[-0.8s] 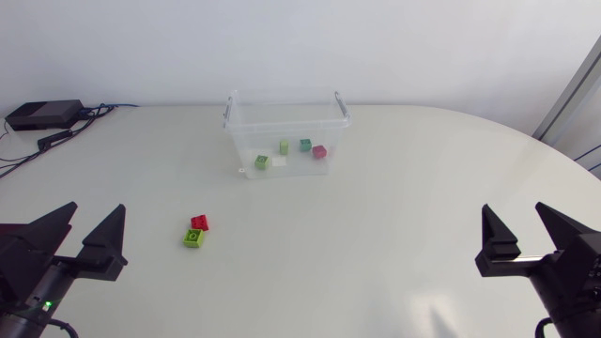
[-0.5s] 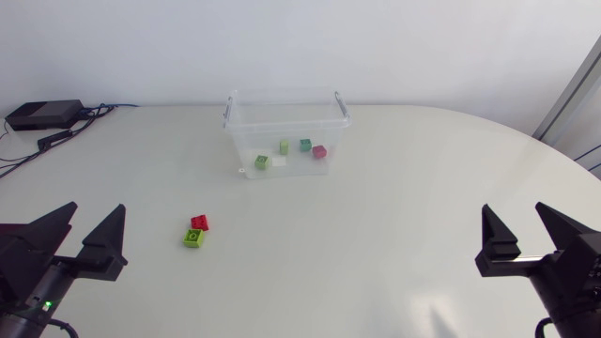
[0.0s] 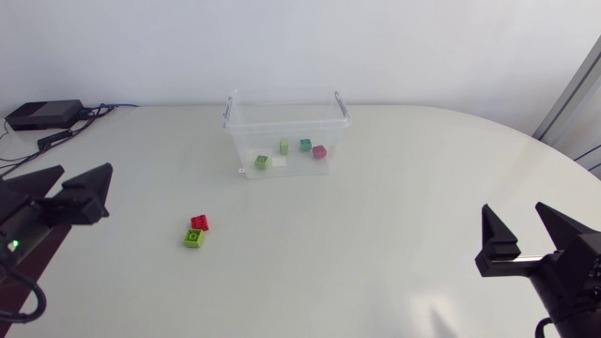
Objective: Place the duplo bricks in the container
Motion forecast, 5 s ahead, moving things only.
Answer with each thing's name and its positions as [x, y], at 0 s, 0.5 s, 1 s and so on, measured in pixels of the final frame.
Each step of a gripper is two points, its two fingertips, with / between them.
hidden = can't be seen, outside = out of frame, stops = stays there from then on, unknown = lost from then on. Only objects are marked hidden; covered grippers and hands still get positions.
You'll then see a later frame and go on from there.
lime green duplo brick: [193, 238] [193, 238] [193, 238] [193, 238] [196, 189] [199, 139] [223, 143] [247, 148] [261, 150] stops
lime green duplo brick: [262, 162] [262, 162] [262, 162] [262, 162] [262, 162] [262, 162] [271, 164] [279, 165] [285, 165] stops
robot's left gripper: [70, 171]/[120, 169] [139, 207]/[181, 206] [169, 237]/[205, 240] [180, 239]/[205, 242] [184, 236]/[196, 238] [198, 138]/[211, 139] [228, 99]/[240, 100] [226, 105]/[256, 110] [199, 143]/[218, 173] [202, 204]/[208, 230] [197, 219]/[200, 235]

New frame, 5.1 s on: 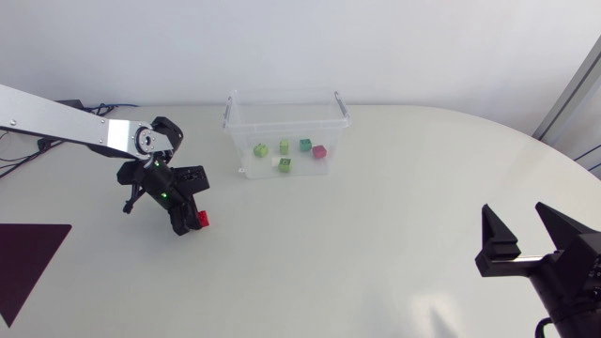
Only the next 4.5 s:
red duplo brick: [200, 220] [220, 137] [241, 72] [259, 96] [254, 155] stops
lime green duplo brick: [285, 165] [285, 165] [285, 165] [289, 165] [309, 166] stops
robot's left gripper: [198, 221]/[200, 232] [213, 145]/[216, 155] [240, 81]/[249, 87] [261, 95]/[272, 102] [212, 57]/[243, 73] [115, 84]/[160, 104] [101, 162]/[148, 180] [83, 180]/[135, 196] [76, 195]/[131, 209] [75, 206]/[129, 212]

